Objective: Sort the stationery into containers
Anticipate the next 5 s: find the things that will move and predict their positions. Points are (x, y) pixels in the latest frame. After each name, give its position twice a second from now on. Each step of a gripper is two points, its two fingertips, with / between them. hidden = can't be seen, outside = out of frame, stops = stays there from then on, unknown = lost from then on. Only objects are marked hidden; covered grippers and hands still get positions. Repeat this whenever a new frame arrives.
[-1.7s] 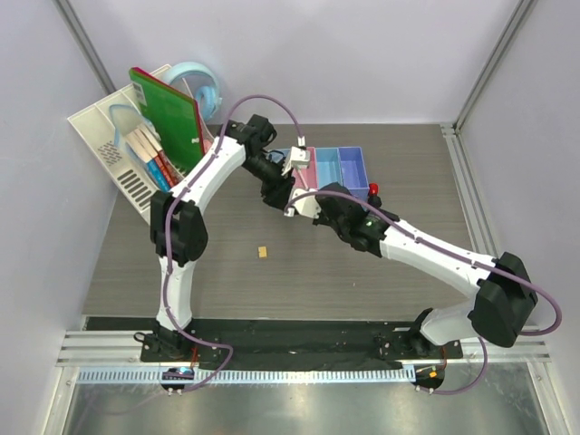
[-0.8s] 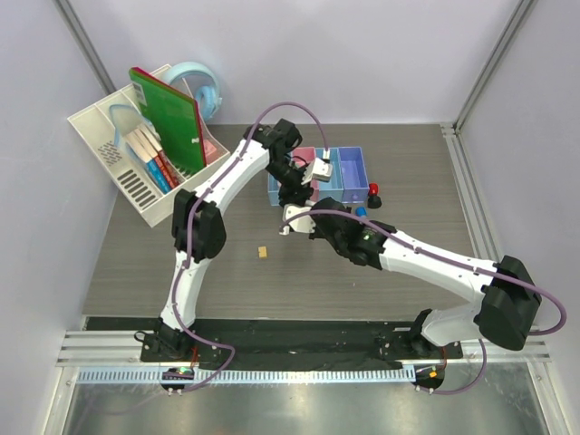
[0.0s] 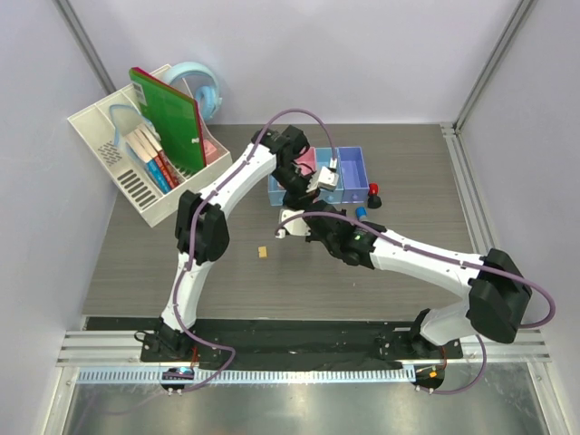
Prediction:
white marker with blue cap: hidden hidden (315, 151) (311, 146) hidden hidden (303, 167) stops
robot's left gripper: (311, 218)/(311, 219) (305, 218)/(305, 219) (305, 189)/(306, 189) (312, 154)/(314, 154) (306, 162)/(309, 162) (302, 160)/(317, 158) (270, 146)/(294, 152) (247, 211)/(267, 222) (242, 233)/(260, 246) (247, 248)/(265, 264) (257, 245)/(271, 266)
robot's right gripper: (330, 214)/(330, 212) (323, 220)/(332, 189) (336, 207)/(357, 176) (344, 213)/(366, 185) (348, 210)/(370, 183) (349, 215)/(371, 189) (348, 191)/(374, 171) (353, 193)/(378, 176) (357, 208)/(379, 194) (358, 207)/(380, 192) (361, 197)/(385, 182)

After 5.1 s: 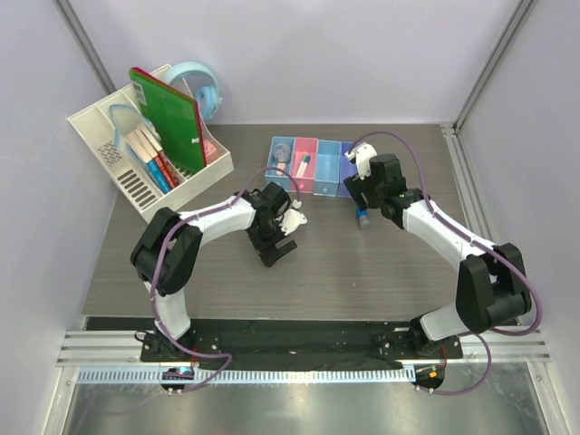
robot's left gripper: (259, 243)/(271, 265) (264, 248)/(267, 255) (280, 241)/(281, 242) (318, 199)/(319, 201) (339, 180)/(341, 183) (347, 170)/(349, 173) (345, 155)/(357, 173) (319, 146)/(339, 166) (244, 141)/(268, 158) (252, 150)/(274, 168) (251, 160)/(272, 178)
robot's right gripper: (361, 196)/(386, 181) (363, 195)/(387, 180) (372, 188)/(399, 174) (400, 178)/(430, 168) (408, 185)/(439, 177) (409, 186)/(440, 178) (409, 187)/(440, 180) (397, 181)/(427, 173) (373, 162)/(399, 154) (353, 165)/(377, 156) (337, 175)/(359, 164)

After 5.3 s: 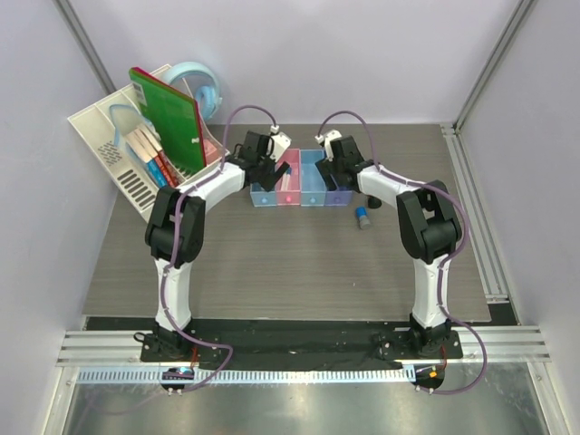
robot's left gripper: (249, 164)/(270, 182) (248, 172)/(269, 190) (245, 163)/(268, 182) (221, 163)/(249, 183) (215, 185)/(242, 206) (217, 188)/(243, 208) (226, 193)/(250, 213) stops
robot's right gripper: (333, 182)/(354, 170) (331, 187)/(353, 173) (338, 187)/(361, 172) (352, 168)/(380, 152) (375, 172)/(405, 158) (388, 182)/(417, 171) (375, 200)/(399, 190) (370, 199)/(391, 193) (367, 202)/(387, 198) (366, 204)/(379, 201) (366, 203)/(382, 200)

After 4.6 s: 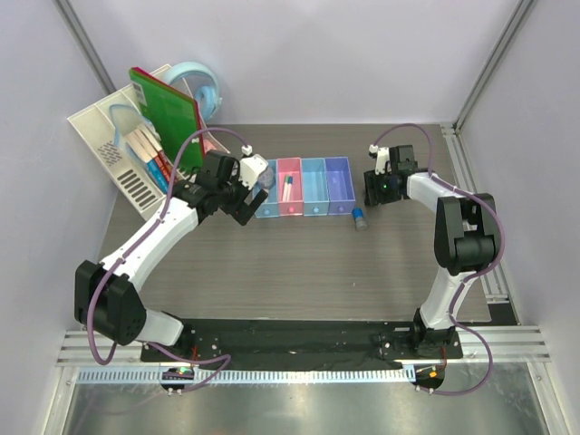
blue and grey stamp: (359, 218) (363, 218) (367, 217) (370, 217) (373, 216) (373, 216) (372, 217) (372, 217) (372, 217) hidden hidden
robot's left gripper: (228, 192)/(252, 213) (228, 192)/(252, 213) (228, 192)/(252, 213) (228, 192)/(251, 213) (229, 192)/(252, 213) (229, 192)/(252, 213) (231, 193)/(254, 213) (255, 185)/(273, 202) (289, 178)/(294, 191) (298, 183)/(297, 192) (303, 187)/(303, 195)
robot's right gripper: (367, 203)/(379, 200) (365, 203)/(382, 200) (364, 205)/(379, 203) (366, 204)/(382, 202) (368, 200)/(384, 198) (371, 200)/(384, 199) (376, 199)/(389, 197) (386, 193)/(399, 187) (373, 201)/(382, 189) (356, 218)/(364, 204) (334, 216)/(340, 201)

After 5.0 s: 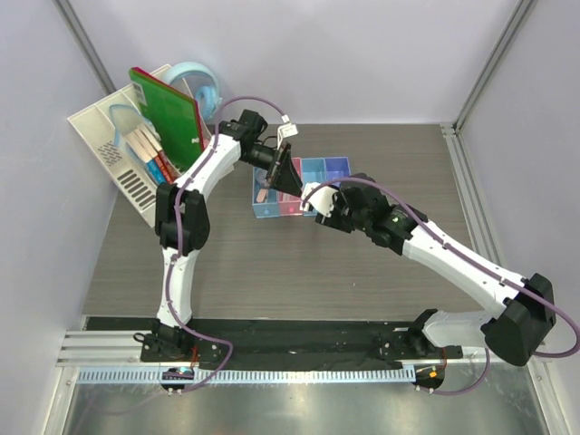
robot's left gripper: (303, 187)/(303, 195) (310, 189)/(308, 197) (316, 191)/(312, 199) (318, 195)/(315, 201) (317, 196)/(315, 199) (317, 197)/(316, 200) (309, 168)/(312, 172) (308, 167)/(312, 174) (304, 173)/(308, 181) (311, 177)/(315, 185) (308, 167)/(317, 185)
robot's right gripper: (334, 216)/(339, 201) (328, 211)/(333, 196) (325, 209)/(330, 194) (323, 204)/(329, 189) (322, 202)/(328, 188) (317, 207)/(331, 176) (333, 185)/(356, 156) (355, 188)/(380, 163) (360, 191)/(385, 166) (359, 200)/(383, 175) (359, 203)/(382, 178)

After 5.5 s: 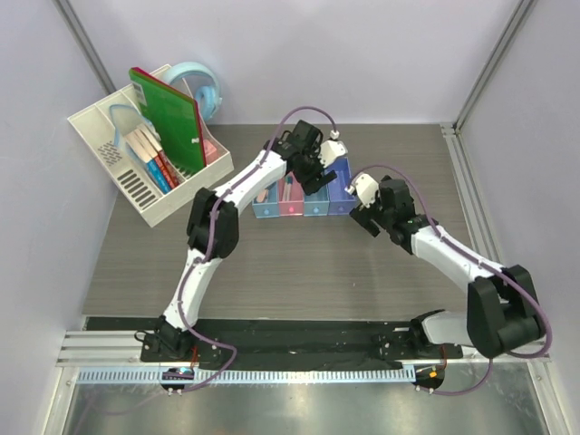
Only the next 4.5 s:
robot's left gripper: (305, 169)/(317, 191) (295, 166)/(310, 192) (288, 169)/(303, 194) (287, 166)/(302, 191) (285, 166)/(301, 191) (298, 171)/(312, 192) (318, 186)/(325, 199) (327, 183)/(331, 194) (333, 184)/(331, 190) (334, 186)/(331, 189)
robot's right gripper: (371, 219)/(393, 197) (362, 220)/(383, 203) (365, 224)/(383, 210) (368, 229)/(380, 220) (371, 227)/(379, 221) (387, 217)/(396, 209) (384, 207)/(391, 197) (354, 216)/(360, 204) (345, 210)/(351, 199) (342, 201)/(348, 190)

